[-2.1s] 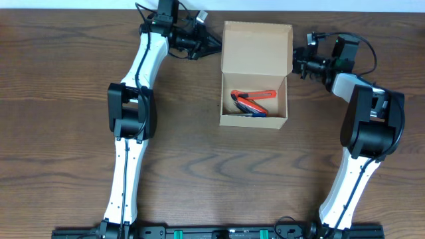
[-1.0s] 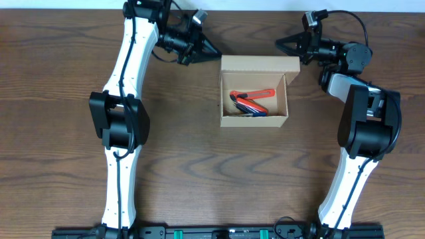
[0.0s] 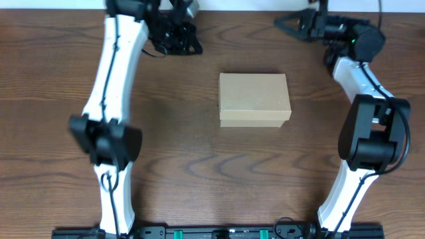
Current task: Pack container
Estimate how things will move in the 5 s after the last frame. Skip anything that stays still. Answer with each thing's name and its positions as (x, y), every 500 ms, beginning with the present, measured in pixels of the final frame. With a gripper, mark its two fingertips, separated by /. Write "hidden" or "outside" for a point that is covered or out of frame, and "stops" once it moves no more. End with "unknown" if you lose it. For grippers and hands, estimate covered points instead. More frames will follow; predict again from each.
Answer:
robot's left gripper: (198, 48)/(198, 48) (194, 48)/(194, 48) (235, 79)/(236, 80) (240, 84)/(241, 84) (247, 85)/(247, 85) (257, 100)/(257, 100) (254, 109)/(255, 110) (254, 106)/(254, 106) (217, 51)/(218, 52) (128, 46)/(129, 46) (101, 75)/(102, 75)
robot's right gripper: (281, 18)/(281, 18) outside outside outside outside outside outside outside outside outside outside

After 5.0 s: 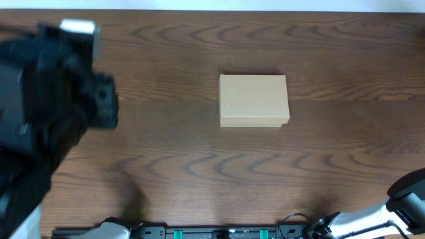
robot's left gripper: (101, 75)/(102, 75) (106, 150)/(107, 150) (117, 164)/(127, 163) (103, 165)/(134, 162) (97, 166)/(138, 162) (97, 119)/(141, 120) (88, 104)/(133, 109) (78, 121)/(122, 123) (88, 126)/(129, 128) (89, 132)/(126, 130) (90, 138)/(126, 134)

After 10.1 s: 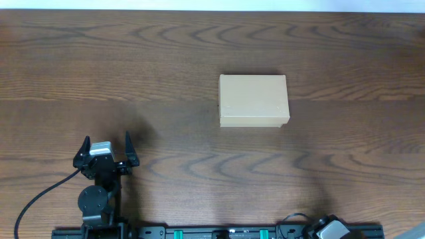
robot's right gripper: outside outside outside (390, 54)/outside (349, 101)/(406, 90) (329, 126)/(378, 116) (319, 136)/(364, 127) (311, 136)/(353, 129) (306, 135)/(346, 128) (303, 135)/(341, 130) (302, 137)/(339, 133)

